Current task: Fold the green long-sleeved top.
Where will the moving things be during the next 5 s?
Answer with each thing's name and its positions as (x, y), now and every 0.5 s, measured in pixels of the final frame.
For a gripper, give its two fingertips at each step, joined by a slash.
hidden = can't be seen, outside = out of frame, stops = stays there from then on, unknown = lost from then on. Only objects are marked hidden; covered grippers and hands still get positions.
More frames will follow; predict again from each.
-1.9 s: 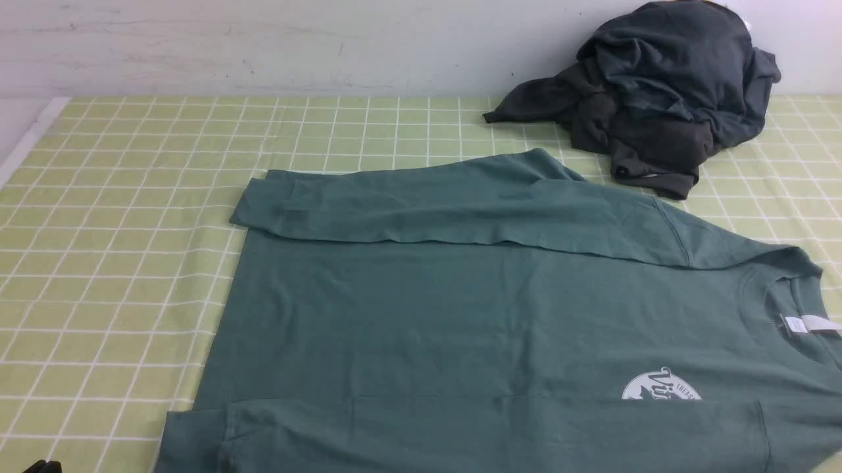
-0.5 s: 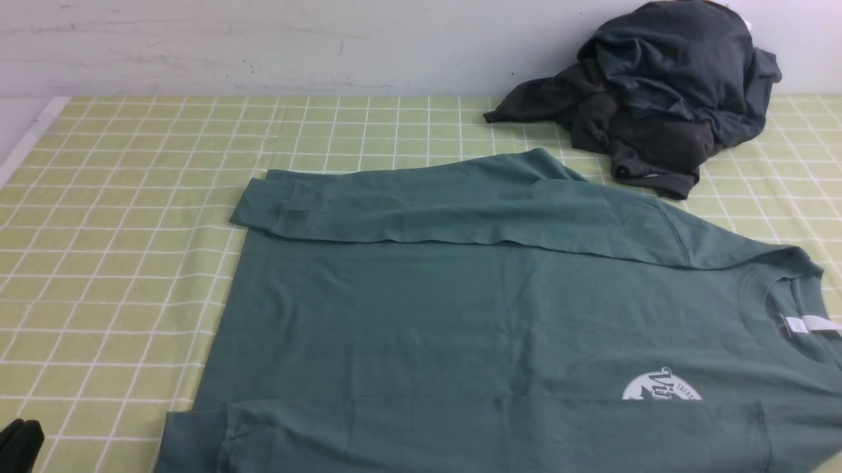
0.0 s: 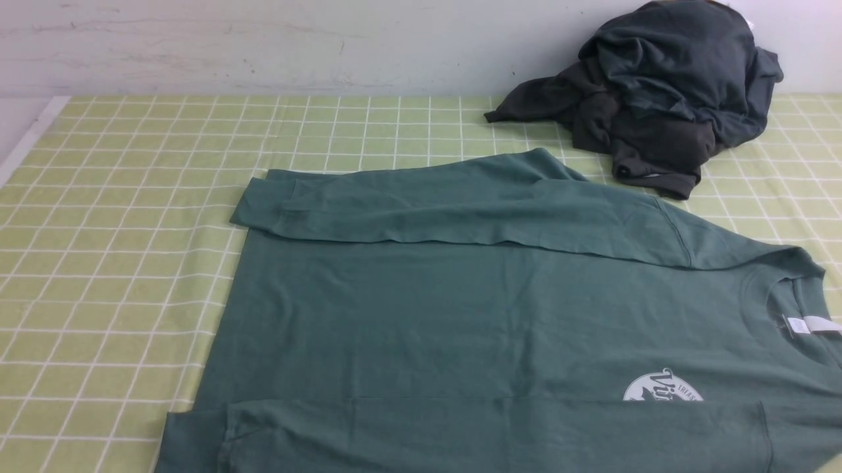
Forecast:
robot's left gripper: outside (13, 218)/(13, 218) (146, 415)/(174, 415) (179, 428)/(185, 427) (193, 283)/(195, 283) (238, 229)/(247, 230) (241, 209)/(265, 209) (256, 199)/(256, 199) (239, 202)/(239, 202) (222, 329)/(224, 329) (204, 454)/outside
robot's right gripper: outside outside (765, 364)/(765, 364) (757, 340)/(757, 340) (757, 337)/(757, 337) (754, 336)/(755, 335) (752, 333)/(752, 332) (748, 336)/(748, 336) (748, 336)/(748, 336) (747, 338)/(748, 338) (745, 352)/(745, 351)

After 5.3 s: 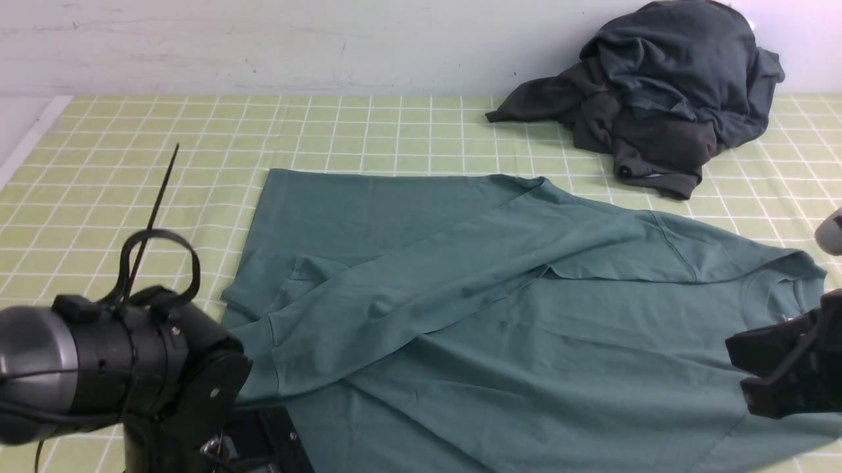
green long-sleeved top: (497, 342) (497, 342) (497, 342) (497, 342) (496, 319) (495, 291) (502, 264) (513, 236) stops
robot's left gripper: outside outside outside (232, 471)/(232, 471) (230, 472)/outside (206, 369)/(207, 370) (224, 156)/(225, 157) (275, 146)/(288, 151) (272, 159)/(292, 164) (276, 216)/(276, 216) (184, 145)/(184, 145)
robot's right gripper: (739, 352)/(740, 351) (730, 352)/(730, 352) (705, 363)/(706, 362) (766, 452)/(759, 413) (739, 465)/(733, 441) (759, 387)/(760, 386) (689, 181)/(689, 180) (659, 166)/(664, 159) (648, 198)/(659, 191) (817, 239)/(818, 239) (812, 228)/outside

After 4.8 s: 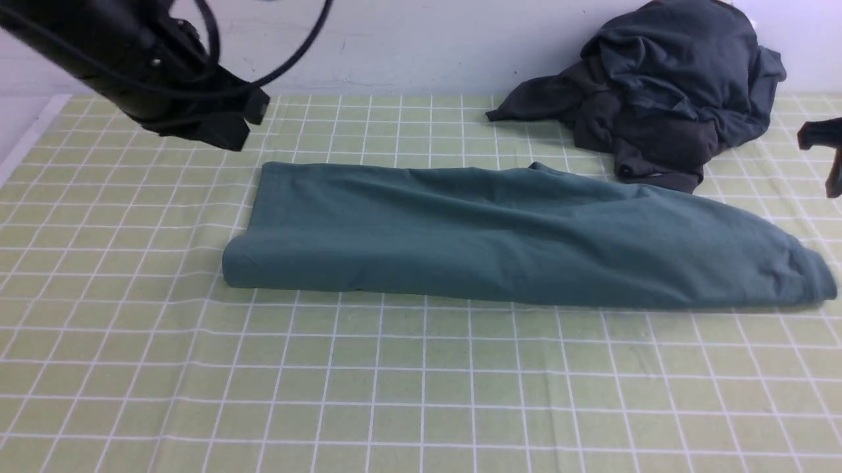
green long-sleeved top: (513, 238) (513, 238) (513, 238) (516, 232) (518, 226) (521, 221) (479, 242) (469, 247) (443, 248) stops
robot's left gripper: (240, 137)/(240, 137) (126, 278)/(127, 278) (117, 321)/(117, 321) (116, 320)/(116, 320) (117, 330)/(117, 330) (139, 330)/(139, 330) (139, 332)/(139, 332) (143, 332)/(143, 332) (144, 328)/(144, 328) stops
robot's right gripper: (835, 198)/outside (793, 264)/(832, 271) (794, 274)/(831, 280) (789, 302)/(825, 310) outside (582, 72)/(586, 71) (343, 233)/(369, 222) (370, 248)/(385, 240) (327, 205)/(327, 205) (324, 239)/(329, 236) (300, 225)/(315, 215)

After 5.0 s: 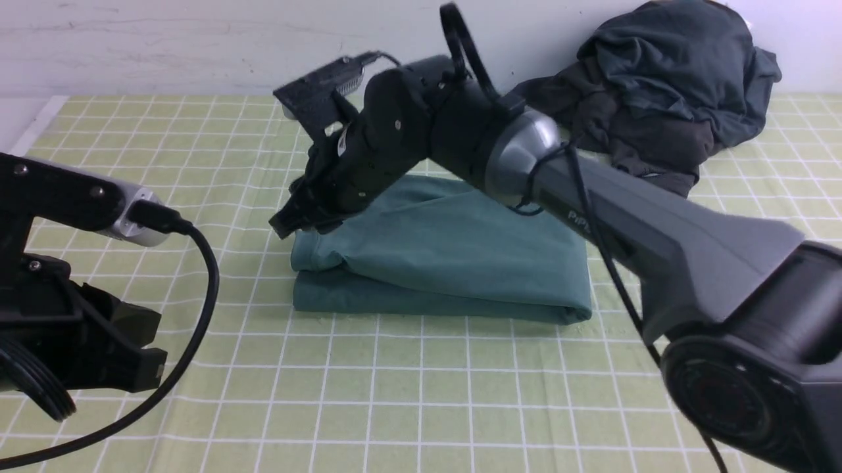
robot's left gripper: (148, 326)/(148, 326) (137, 310)/(138, 310) outside outside (7, 393)/(7, 393) (7, 393)/(8, 393) (7, 393)/(7, 393) (7, 393)/(7, 393) (7, 403)/(7, 403) outside outside
robot's right gripper: (300, 225)/(315, 215) (307, 195)/(313, 191) (652, 98)/(660, 94) (838, 240)/(839, 240) (806, 382)/(806, 381) outside outside stops

